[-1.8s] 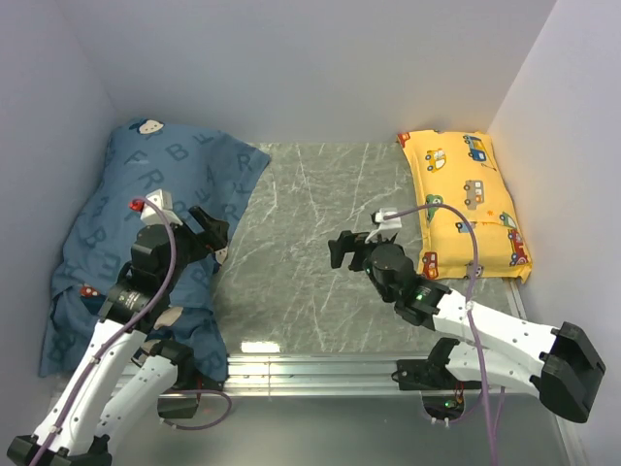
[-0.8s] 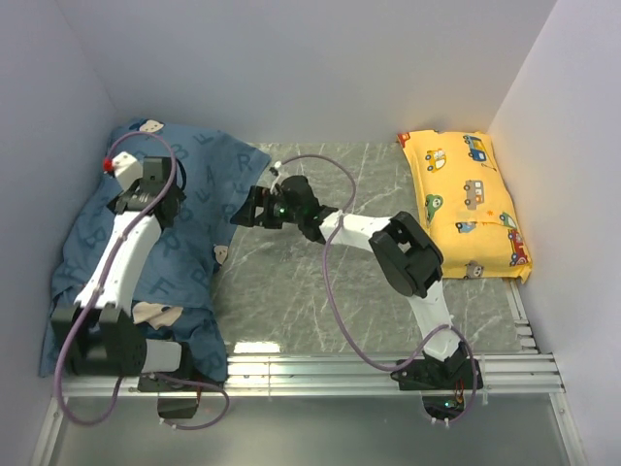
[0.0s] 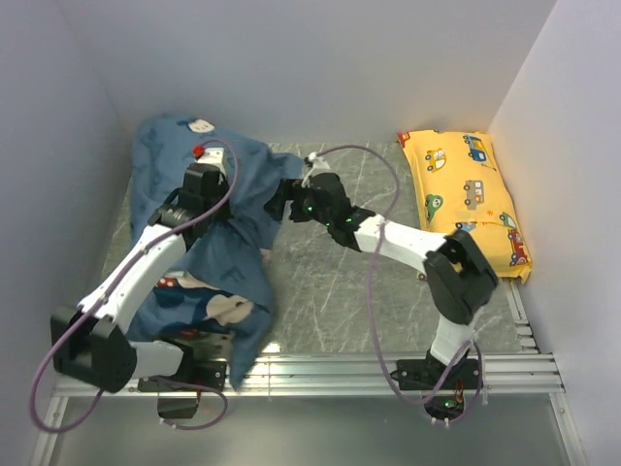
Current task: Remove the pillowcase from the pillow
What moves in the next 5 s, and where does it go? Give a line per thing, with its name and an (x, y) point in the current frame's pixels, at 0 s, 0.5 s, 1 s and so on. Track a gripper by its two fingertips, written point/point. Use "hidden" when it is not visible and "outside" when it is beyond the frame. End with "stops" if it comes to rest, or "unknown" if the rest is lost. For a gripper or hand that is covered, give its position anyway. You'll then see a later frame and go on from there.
blue patterned pillowcase: (206, 233) (244, 233) (260, 232) (260, 231) (261, 231) (264, 230) (277, 222) (284, 217) (285, 220) (285, 225) (285, 225)
white pillow: hidden hidden hidden hidden hidden (264, 215) (275, 206) (283, 199) stops
robot's left gripper: (227, 205)/(227, 205) (256, 217)/(256, 217) (224, 187)/(252, 179) (155, 245)/(178, 215) (162, 254)/(187, 225) (186, 248)/(210, 225) (205, 266)/(228, 248) (214, 256)/(214, 256) (211, 251)/(211, 251) (217, 262)/(217, 262) (216, 262)/(216, 262)
robot's right gripper: (265, 206)/(290, 206) (283, 220)/(310, 213) (257, 260)/(284, 239) (207, 266)/(232, 238) (214, 270)/(229, 252) (243, 231)/(243, 231) (262, 206)/(262, 206) (304, 198)/(304, 198) (307, 200)/(308, 200) (246, 223)/(269, 208) (230, 270)/(251, 245)

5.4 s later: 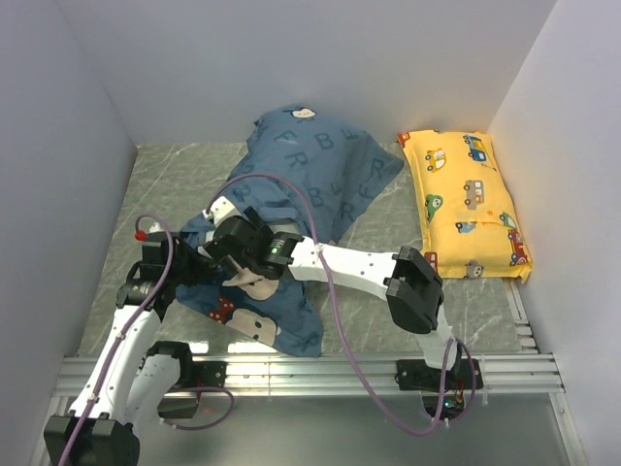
blue patterned pillowcase: (285, 225) (285, 225) (288, 223) (300, 221) (305, 222) (300, 218) (297, 216) (297, 214) (299, 209) (298, 203) (296, 198)
white pillow: (285, 202) (285, 202) (288, 200) (299, 196) (302, 197) (294, 196) (290, 195) (290, 194) (290, 191) (286, 185) (278, 183)
robot's left gripper: (216, 262)/(216, 262) (216, 268)/(216, 268) (216, 268)/(216, 268) (202, 257)/(202, 257) (183, 244)/(194, 226) (210, 241)/(230, 225) (231, 250)/(253, 231) (245, 235)/(245, 235) (241, 230)/(241, 230) (236, 216)/(236, 216) (212, 198)/(212, 198)
robot's right gripper: (230, 257)/(256, 235) (228, 252)/(254, 231) (251, 235)/(251, 235) (287, 222)/(287, 222) (299, 226)/(299, 226) (262, 204)/(262, 204) (253, 206)/(253, 206) (251, 213)/(262, 211) (281, 283)/(304, 272) (313, 303)/(313, 303) (323, 293)/(323, 293)

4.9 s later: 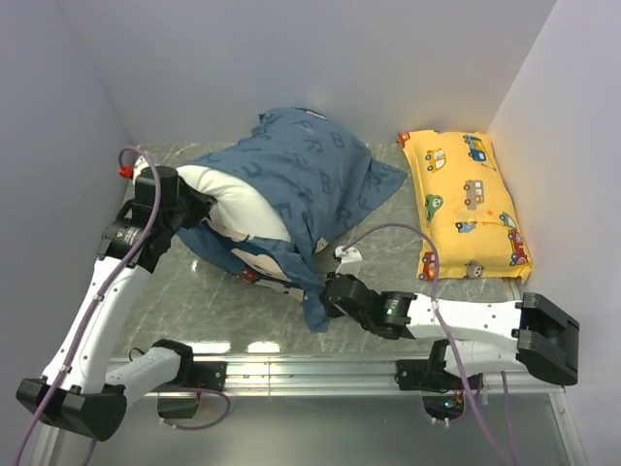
blue patterned pillowcase: (296, 199) (292, 197) (288, 200) (286, 201) (286, 201) (294, 196) (300, 194) (296, 204) (301, 205) (313, 205) (329, 206)
white pillow: (278, 183) (275, 182) (270, 182) (270, 182) (270, 182) (277, 188) (283, 198) (281, 217) (282, 221) (286, 223) (291, 224)
robot's left gripper: (213, 198)/(213, 198) (212, 198)/(212, 198) (207, 192)/(207, 192) (212, 192)/(212, 192) (213, 191)/(213, 191) (224, 193)/(224, 193) (220, 212)/(220, 212) (222, 256)/(222, 256) (223, 265)/(223, 265) (226, 271)/(226, 271) (222, 267)/(222, 267)
robot's right gripper: (322, 297)/(322, 297) (317, 287)/(321, 286) (296, 285)/(317, 273) (247, 246)/(274, 230) (259, 248)/(259, 248) (268, 305)/(268, 305) (304, 278)/(306, 277) (273, 257)/(296, 238) (225, 242)/(246, 220) (257, 181)/(258, 181) (312, 181)/(312, 181)

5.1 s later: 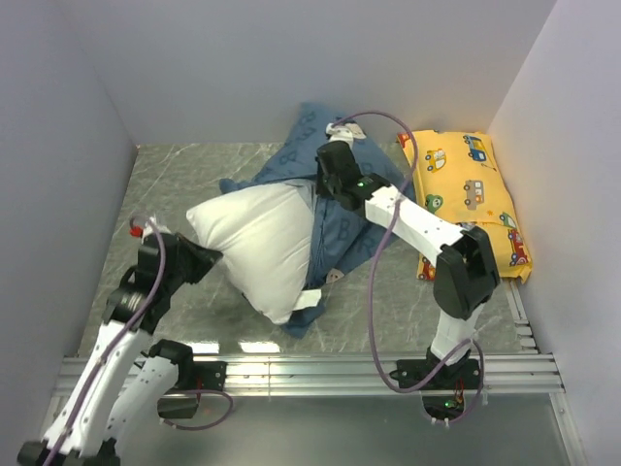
blue patterned pillowcase: (333, 206) (334, 219) (332, 231) (331, 231) (327, 233) (322, 230) (314, 223) (322, 232) (328, 250) stops
white pillow: (292, 224) (285, 226) (278, 232) (278, 232) (277, 231) (274, 228) (263, 224) (259, 228) (260, 237) (263, 244) (263, 247)
robot's left gripper: (219, 253)/(219, 253) (184, 213)/(193, 201) (201, 235)/(231, 221) (214, 251)/(243, 238) (228, 234)/(228, 234) (227, 231)/(227, 231) (186, 215)/(186, 215) (193, 214)/(193, 214) (167, 199)/(189, 186) (223, 212)/(242, 202) (229, 211)/(229, 211)
robot's right gripper: (322, 182)/(322, 182) (303, 200)/(303, 200) (294, 201)/(294, 201) (292, 201)/(292, 201) (280, 220)/(306, 214) (253, 254)/(277, 246) (306, 231)/(306, 231) (319, 241)/(319, 241) (304, 282)/(304, 282) (300, 282)/(300, 282) (283, 265)/(304, 257)

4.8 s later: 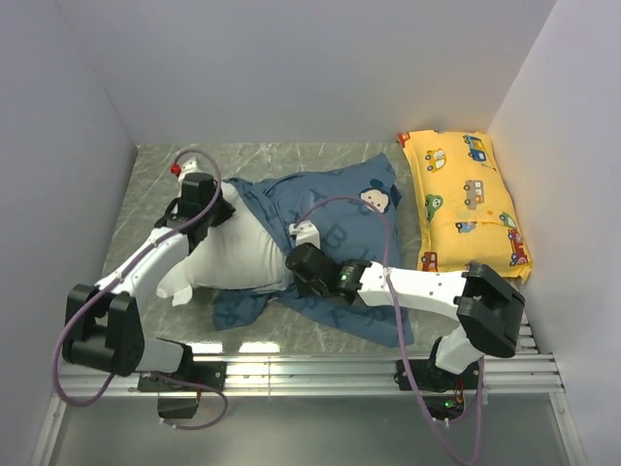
blue patterned pillowcase: (328, 249) (324, 245) (324, 248) (326, 255) (318, 256) (294, 252) (287, 249) (288, 246) (302, 238) (316, 275) (311, 261)
white pillow: (263, 245) (263, 249) (263, 253) (259, 258) (245, 256) (234, 259) (231, 258) (232, 256) (239, 250) (261, 271) (262, 262)
robot's left gripper: (232, 208)/(232, 208) (227, 215)/(227, 215) (226, 219)/(226, 219) (217, 223)/(217, 223) (182, 219)/(182, 219) (172, 218)/(172, 218) (169, 219)/(169, 219) (170, 216)/(170, 216) (179, 203)/(182, 201) (152, 151)/(176, 137) (180, 231)/(200, 215)
robot's right gripper: (296, 278)/(301, 276) (258, 186)/(290, 176) (243, 220)/(266, 208) (288, 192)/(288, 192) (307, 187)/(307, 187) (298, 184)/(328, 181) (257, 288)/(286, 272) (278, 284)/(278, 284) (284, 230)/(284, 230) (288, 194)/(288, 194) (285, 187)/(291, 186)

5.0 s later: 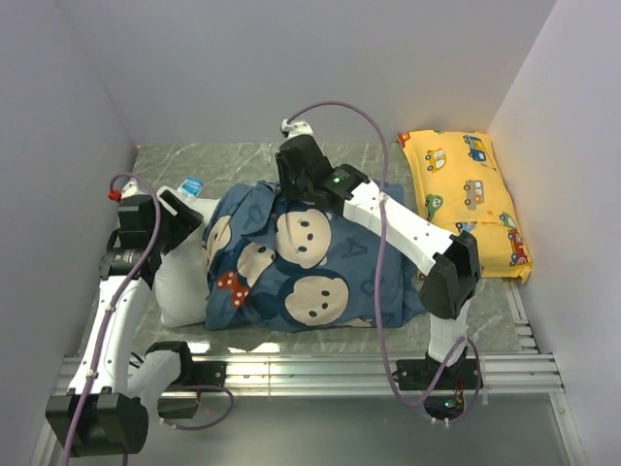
blue patterned pillowcase: (310, 260) (313, 252) (313, 249) (325, 228) (313, 230) (311, 230) (311, 229) (308, 228) (304, 229) (306, 226) (318, 226)
white pillow: (262, 261) (261, 255) (257, 252) (257, 246) (244, 240) (241, 238) (239, 235) (232, 232) (232, 229) (232, 230) (231, 235)
robot's left gripper: (182, 232)/(200, 215) (197, 220)/(197, 220) (199, 221)/(199, 221) (189, 210)/(189, 210) (207, 195)/(230, 185) (227, 230)/(244, 225) (206, 210)/(206, 210) (197, 213)/(197, 213) (201, 212)/(201, 212) (201, 209)/(201, 209) (198, 204)/(198, 204)
robot's right gripper: (282, 186)/(292, 184) (242, 223)/(273, 209) (259, 252)/(259, 252) (331, 228)/(331, 228) (290, 242)/(290, 242) (289, 239)/(289, 239) (330, 216)/(330, 216) (315, 234)/(340, 229) (300, 284)/(328, 274) (314, 269)/(314, 269) (373, 243)/(373, 243)

